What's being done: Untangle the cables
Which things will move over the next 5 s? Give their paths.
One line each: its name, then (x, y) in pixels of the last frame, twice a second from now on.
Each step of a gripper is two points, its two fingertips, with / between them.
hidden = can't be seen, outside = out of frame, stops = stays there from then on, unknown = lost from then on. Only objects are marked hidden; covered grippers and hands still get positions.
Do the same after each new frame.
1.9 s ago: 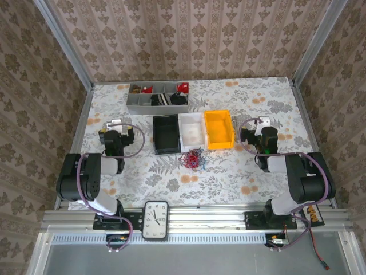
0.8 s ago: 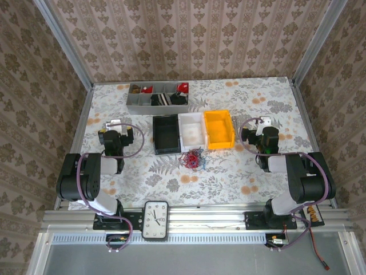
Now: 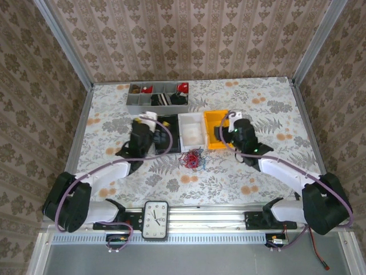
blue cable: (197, 160) (197, 160) (197, 160) (197, 160) (197, 160) (198, 160) (199, 159) (199, 159) (207, 158) (216, 157) (217, 159)
robot's left gripper: (143, 119)/(163, 123) (184, 145)/(199, 159) (187, 150)/(197, 158) (191, 153)/(192, 154) (193, 153)/(193, 153) (192, 152)/(192, 152) (192, 152)/(192, 152) (192, 152)/(192, 152) (192, 153)/(192, 153) (185, 156)/(186, 156) (183, 156)/(183, 156)
robot's right gripper: (218, 126)/(230, 124) (208, 148)/(219, 149) (206, 154)/(213, 154) (201, 156)/(207, 156) (198, 160)/(205, 159) (198, 161)/(203, 160) (197, 167)/(202, 165) (207, 163)/(207, 163) (241, 146)/(241, 146) (272, 146)/(272, 146) (259, 146)/(267, 153)

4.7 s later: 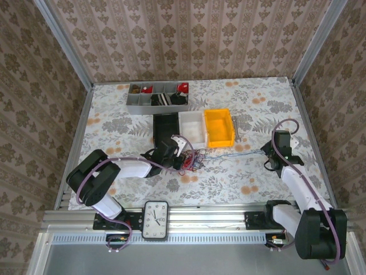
red cable: (188, 161) (188, 161) (188, 161) (188, 161) (188, 161) (188, 161) (185, 162) (183, 163) (180, 164) stops
blue cable: (220, 156) (215, 160) (210, 162) (206, 162) (204, 162) (205, 161) (208, 163) (211, 166) (213, 170) (214, 170) (211, 172)
black cable: (195, 159) (195, 159) (195, 159) (195, 159) (195, 159) (195, 159) (193, 159) (190, 160) (186, 160) stops
robot's left gripper: (183, 156)/(183, 156) (183, 156)/(183, 156) (184, 156)/(184, 156) (184, 156)/(184, 156) (184, 156)/(184, 156) (184, 156)/(184, 156) (183, 155)/(183, 155) (174, 158)/(174, 158) stops
robot's right gripper: (272, 148)/(272, 148) (245, 142)/(256, 147) (215, 155)/(225, 156) (212, 165)/(222, 165) (214, 169)/(220, 168) (221, 167)/(221, 167) (246, 150)/(246, 150) (264, 144)/(264, 144) (216, 146)/(222, 146) (206, 161)/(211, 160) (206, 162)/(211, 161)

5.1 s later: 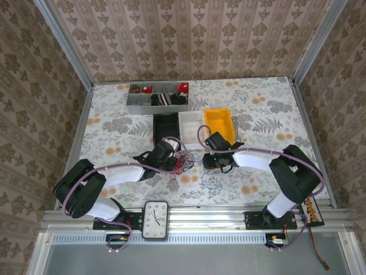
red cable: (180, 164) (181, 164) (175, 164) (165, 163) (158, 163) (164, 161) (192, 163) (205, 164) (200, 163) (185, 158) (176, 158)
blue cable: (210, 173) (214, 168) (219, 160) (229, 155) (245, 153) (251, 149) (242, 151) (238, 151) (241, 152) (244, 155) (245, 153)
black cable: (186, 160) (188, 161) (188, 160) (188, 159) (194, 161) (201, 163) (202, 164) (203, 164) (198, 163) (184, 159) (182, 159)
robot's left gripper: (172, 159)/(172, 159) (171, 159)/(171, 159) (162, 158)/(162, 158) (137, 159)/(138, 159) (126, 163)/(126, 163) (134, 157)/(135, 157) (165, 149)/(180, 157) (200, 158)/(205, 165) (194, 166)/(194, 166) (177, 163)/(177, 163) (162, 160)/(162, 160)
robot's right gripper: (206, 163)/(211, 162) (218, 153)/(218, 153) (256, 145)/(256, 145) (282, 146)/(282, 146) (293, 146)/(293, 146) (275, 137)/(275, 137) (256, 143)/(256, 143) (257, 142)/(257, 142) (267, 143)/(267, 143) (296, 150)/(296, 150) (308, 153)/(308, 153)

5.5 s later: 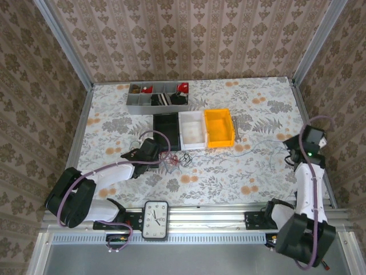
red cable: (168, 159) (160, 158) hidden hidden hidden hidden (134, 163) stops
blue cable: (247, 151) (253, 143) (261, 145) (259, 146) (250, 143) (239, 140) (229, 136) (225, 135) (225, 134) (223, 132) (222, 129)
black cable: (181, 159) (174, 157) (168, 157) (163, 160) stops
robot's left gripper: (150, 157)/(150, 157) (136, 158)/(136, 158) (126, 163)/(126, 163) (146, 155)/(146, 155) (149, 154)/(149, 154) stops
robot's right gripper: (294, 145)/(294, 145) (293, 134)/(293, 134) (318, 143)/(318, 143) (269, 123)/(269, 123) (246, 105)/(246, 105) (227, 104)/(233, 106) (231, 127)/(240, 131) (230, 146)/(239, 149) (231, 148)/(232, 149) (231, 138)/(232, 138) (216, 121)/(217, 121)

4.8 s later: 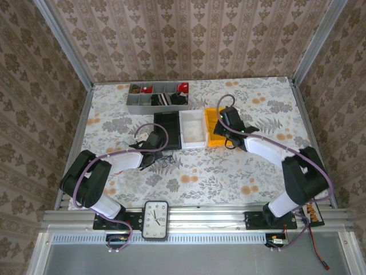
blue cable: (222, 129) (222, 129) (225, 138) (224, 138) (223, 137) (222, 137) (220, 131) (219, 127) stops
robot's right gripper: (222, 125)/(222, 125) (211, 116)/(220, 119) (214, 122)/(222, 124) (220, 130)/(228, 133) (223, 140)/(231, 142) (228, 144)/(228, 144) (224, 128)/(224, 128) (217, 112)/(217, 112) (215, 120)/(215, 120) (218, 120)/(222, 121) (224, 119)/(233, 123)

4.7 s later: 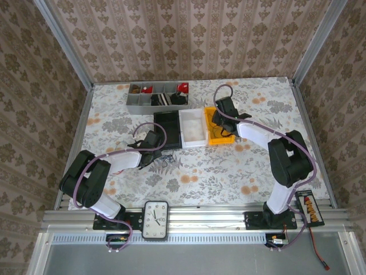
red cable: (134, 163) (136, 161) (137, 159) (147, 158) (163, 158) (161, 157) (151, 156) (151, 156) (150, 158) (152, 164) (159, 165)
blue cable: (219, 127) (222, 125) (225, 123) stops
black cable: (164, 160) (170, 160) (175, 160) stops
black bin: (168, 131) (171, 131) (175, 131) stops
white bin: (193, 128) (197, 127) (200, 125) stops
yellow bin: (220, 125) (222, 123) (225, 120) stops
robot's left gripper: (150, 152)/(150, 152) (152, 152)/(152, 152) (173, 155)/(179, 157) (132, 145)/(146, 141) (110, 165)/(123, 156) (123, 160)/(124, 159) (131, 156)/(132, 155) (134, 157)/(134, 157) (134, 157)/(136, 157) (138, 156)/(141, 155) (146, 156)/(157, 153)
robot's right gripper: (218, 117)/(226, 120) (222, 124)/(231, 127) (195, 148)/(204, 146) (189, 149)/(198, 147) (182, 149)/(191, 146) (169, 146)/(177, 142) (153, 157)/(159, 152) (146, 157)/(152, 153) (151, 156)/(151, 156) (174, 161)/(174, 161) (179, 160)/(179, 160)

